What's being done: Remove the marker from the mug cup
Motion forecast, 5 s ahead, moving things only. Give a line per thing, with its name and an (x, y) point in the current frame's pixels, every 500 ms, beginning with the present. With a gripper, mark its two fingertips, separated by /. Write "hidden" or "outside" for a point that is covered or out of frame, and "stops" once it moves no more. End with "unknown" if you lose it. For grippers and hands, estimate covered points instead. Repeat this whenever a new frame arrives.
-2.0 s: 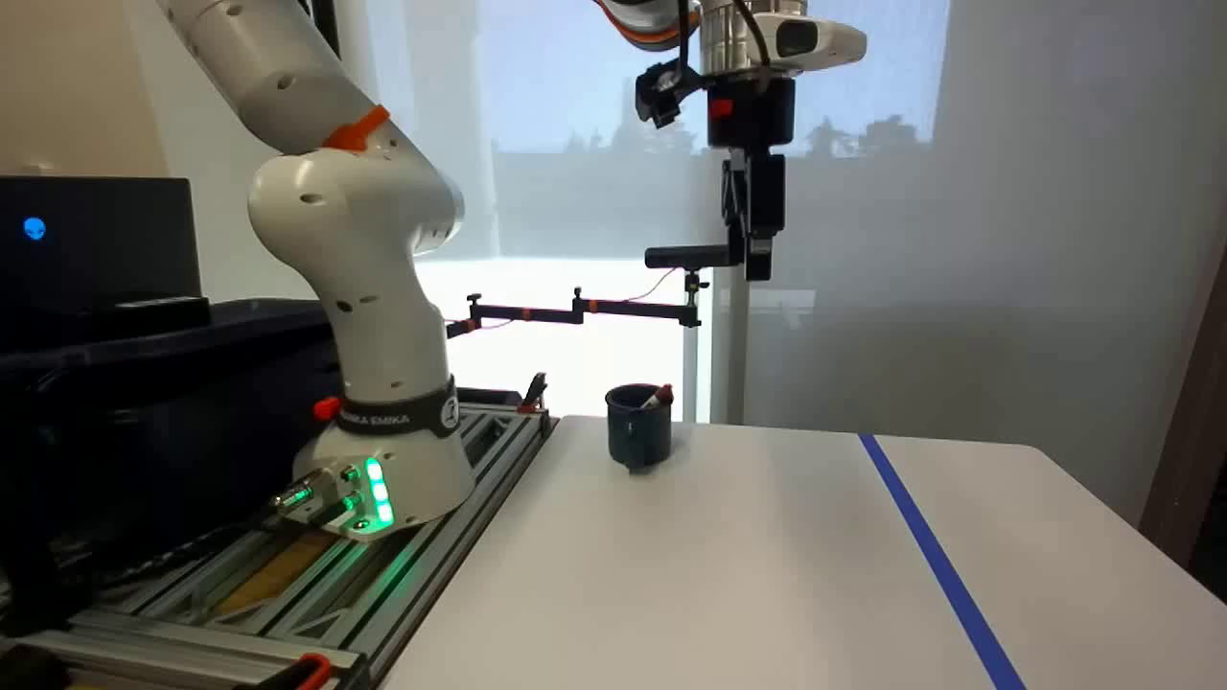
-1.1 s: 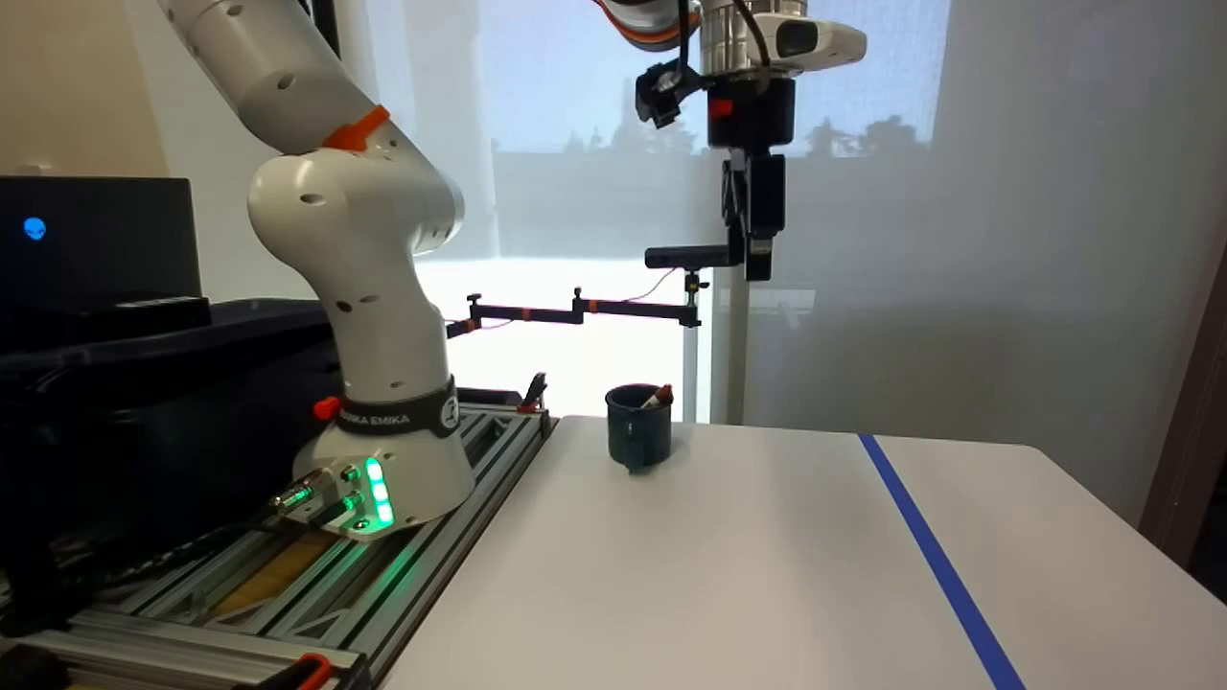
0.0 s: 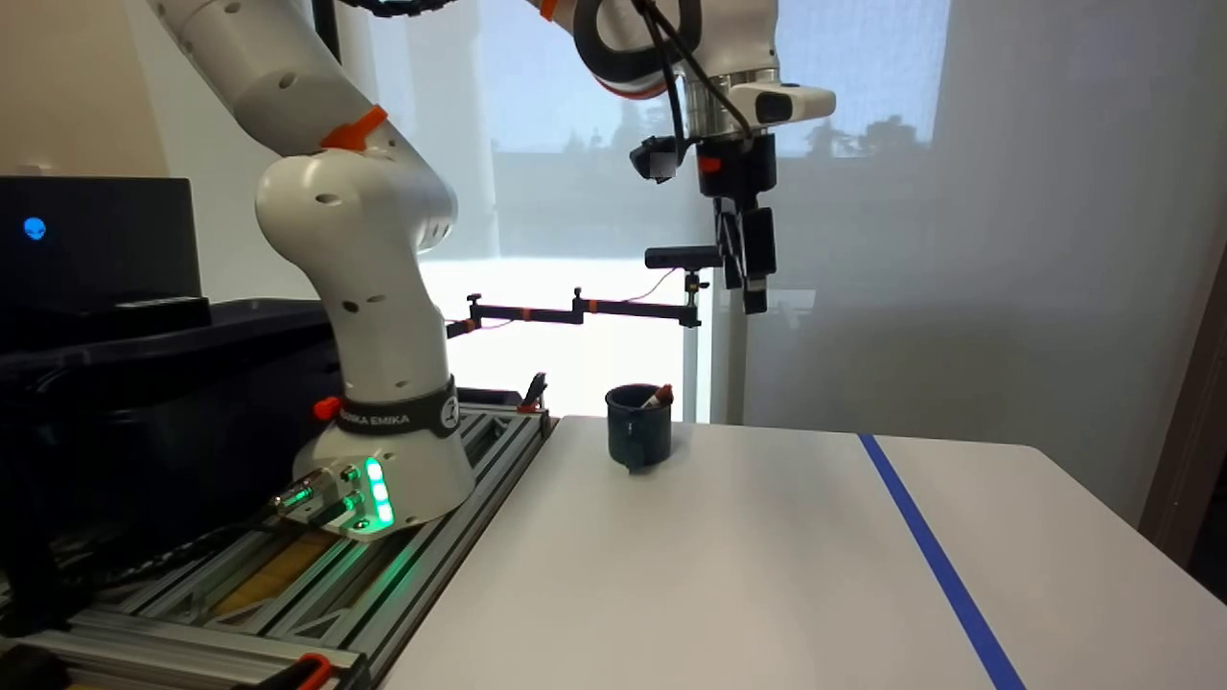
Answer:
gripper: (755, 313)/(734, 290) (738, 314)/(719, 290) (703, 313)/(697, 289) (692, 321)/(683, 299) (671, 333)/(661, 313) (664, 346)/(659, 328) (665, 358)/(662, 340) (674, 370)/(667, 352) (681, 384)/(671, 364) (684, 393)/(677, 379) (673, 397)/(668, 383)

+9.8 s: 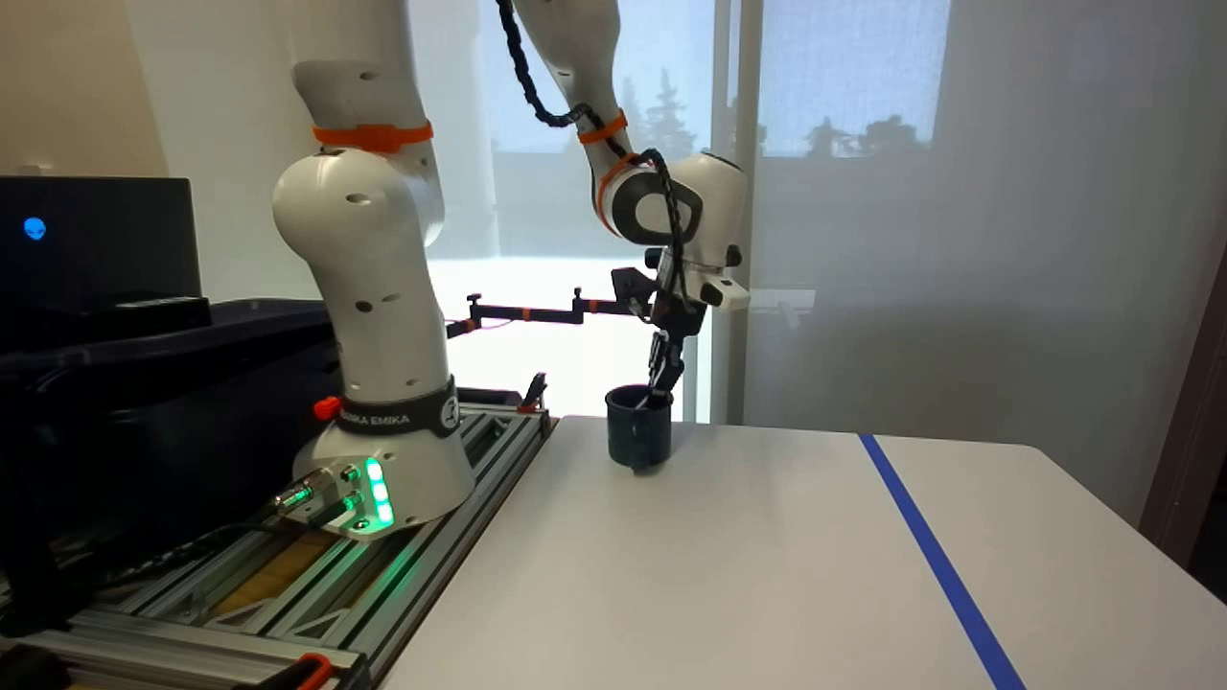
red and white marker: (640, 406) (635, 390) (644, 375) (655, 365) (668, 386) (678, 414) (676, 442) (686, 461) (690, 473) stops
gripper: (652, 407)/(650, 401) (647, 387)/(645, 381) (655, 362)/(653, 357) (674, 352)/(671, 348) (690, 378)/(686, 373) (702, 405)/(695, 398) (700, 438)/(691, 428) (709, 454)/(699, 445) (710, 465)/(701, 457) stops

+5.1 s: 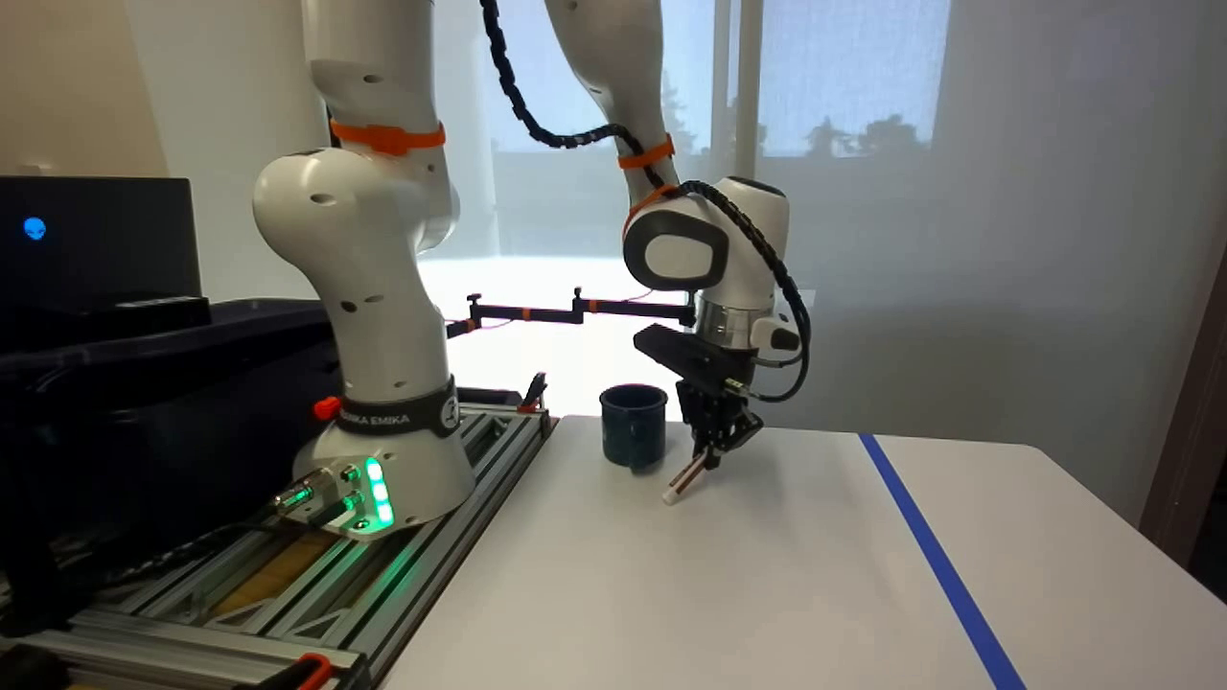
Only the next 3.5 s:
red and white marker: (686, 477) (686, 481) (685, 485) (693, 492) (711, 499) (731, 511) (755, 527) (771, 537)
gripper: (709, 466)/(699, 459) (708, 476)/(698, 468) (706, 479)/(696, 472) (720, 479)/(686, 455) (734, 462)/(688, 431) (737, 437)/(699, 406) (737, 430)/(712, 399) (732, 433)/(719, 400)

